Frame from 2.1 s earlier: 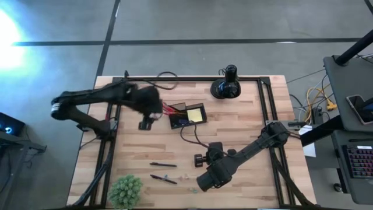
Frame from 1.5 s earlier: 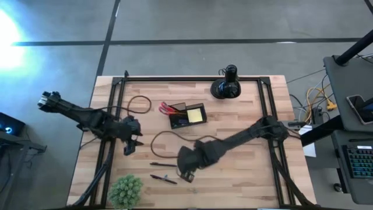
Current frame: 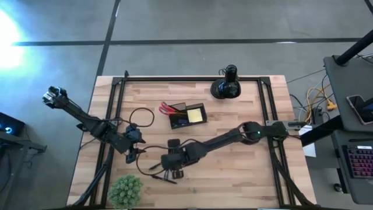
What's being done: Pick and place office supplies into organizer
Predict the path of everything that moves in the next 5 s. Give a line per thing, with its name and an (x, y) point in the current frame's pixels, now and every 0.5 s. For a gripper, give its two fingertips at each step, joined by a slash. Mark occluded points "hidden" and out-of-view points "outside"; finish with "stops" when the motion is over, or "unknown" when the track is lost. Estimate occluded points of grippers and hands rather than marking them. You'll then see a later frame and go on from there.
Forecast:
black pen: (161, 163) (161, 164) (164, 152) (167, 141) (169, 134) (170, 135) (171, 136) (172, 134) (172, 128) (173, 118) (174, 108)
robot's left gripper: (146, 145)/(146, 152) (146, 145)/(145, 152) (145, 144)/(145, 151) (143, 139)/(143, 146) (151, 128)/(150, 135) (159, 121)/(158, 126) (168, 120)/(168, 124) (166, 119)/(167, 122) (167, 115)/(167, 115) (173, 104)/(173, 104) (177, 96)/(177, 97)
robot's right gripper: (169, 163)/(169, 157) (169, 162)/(168, 157) (171, 161)/(171, 161) (170, 152)/(170, 152) (174, 143)/(174, 143) (174, 136)/(174, 136) (172, 138)/(173, 138) (174, 137)/(174, 137) (173, 137)/(176, 135) (197, 116)/(205, 114) (203, 115)/(211, 113)

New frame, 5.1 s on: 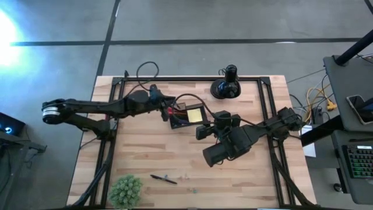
black pen: (164, 179) (164, 179) (164, 179) (164, 179) (164, 179) (164, 179) (165, 171) (168, 151) (173, 137) (171, 135) (169, 135)
robot's left gripper: (175, 96)/(175, 96) (178, 101)/(180, 104) (165, 111)/(165, 120) (144, 145)/(142, 152) (146, 151)/(144, 158) (146, 149)/(144, 157) (146, 149)/(144, 157) (148, 141)/(147, 149) (149, 122)/(148, 129) (157, 119)/(155, 125) (162, 115)/(161, 121)
robot's right gripper: (203, 116)/(211, 113) (204, 116)/(212, 114) (202, 131)/(210, 127) (183, 181)/(185, 173) (171, 185)/(173, 178) (172, 184)/(174, 178) (175, 176)/(175, 176) (177, 153)/(177, 153) (178, 142)/(178, 142) (171, 140)/(172, 140) (172, 140)/(172, 139)

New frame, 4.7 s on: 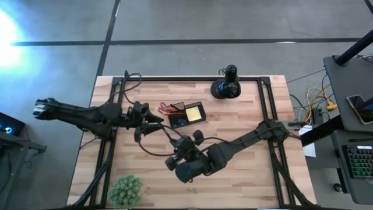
black pen: (168, 135) (170, 135) (172, 116) (174, 109) stops
robot's left gripper: (160, 119)/(158, 125) (163, 118)/(162, 121) (166, 107)/(166, 108) (176, 100)/(176, 101) (177, 104)/(179, 109) (159, 114)/(158, 123) (140, 113)/(138, 120) (132, 112)/(129, 118) (138, 115)/(135, 122) stops
robot's right gripper: (172, 140)/(172, 139) (172, 138)/(173, 138) (193, 130)/(201, 127) (195, 130)/(205, 126) (196, 131)/(206, 127) (190, 151)/(197, 145) (180, 151)/(185, 144) (177, 152)/(181, 145) (179, 149)/(183, 143) (181, 150)/(183, 147) (180, 142)/(181, 141)

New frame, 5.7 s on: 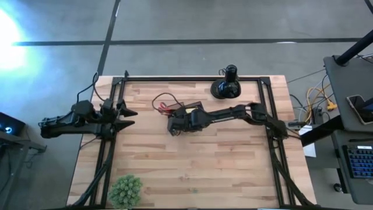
robot's left gripper: (138, 114)/(135, 122) (138, 114)/(135, 122) (138, 114)/(135, 122) (140, 115)/(138, 122) stops
robot's right gripper: (180, 121)/(181, 120) (179, 120)/(182, 119) (173, 131)/(180, 127) (189, 175)/(195, 171) (188, 181)/(195, 177) (188, 180)/(194, 176) (185, 180)/(191, 176) (185, 180)/(191, 176) (190, 179)/(192, 177) (185, 166)/(186, 166) (176, 131)/(177, 130)

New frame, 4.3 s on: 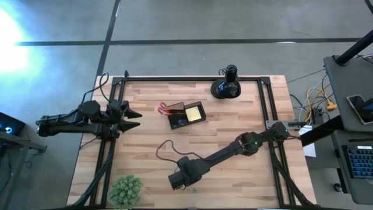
robot's right gripper: (189, 177)/(191, 176) (179, 140)/(180, 140) (179, 125)/(181, 124) (179, 125)/(185, 123) (185, 136)/(192, 135) (185, 134)/(191, 134) (185, 133)/(190, 136) (185, 133)/(189, 136) (182, 136)/(185, 138) (182, 135)/(186, 134) (182, 141)/(182, 136)

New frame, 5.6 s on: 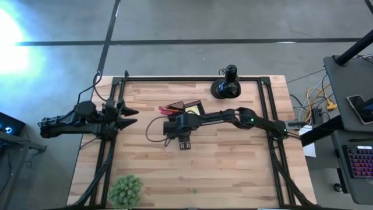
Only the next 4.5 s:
robot's right gripper: (183, 137)/(183, 133) (184, 138)/(184, 134) (185, 136)/(185, 132) (186, 133)/(186, 132) (182, 132)/(182, 131) (178, 118)/(179, 117) (179, 119)/(181, 118) (178, 121)/(183, 118) (188, 160)/(192, 155) (182, 182)/(184, 175)

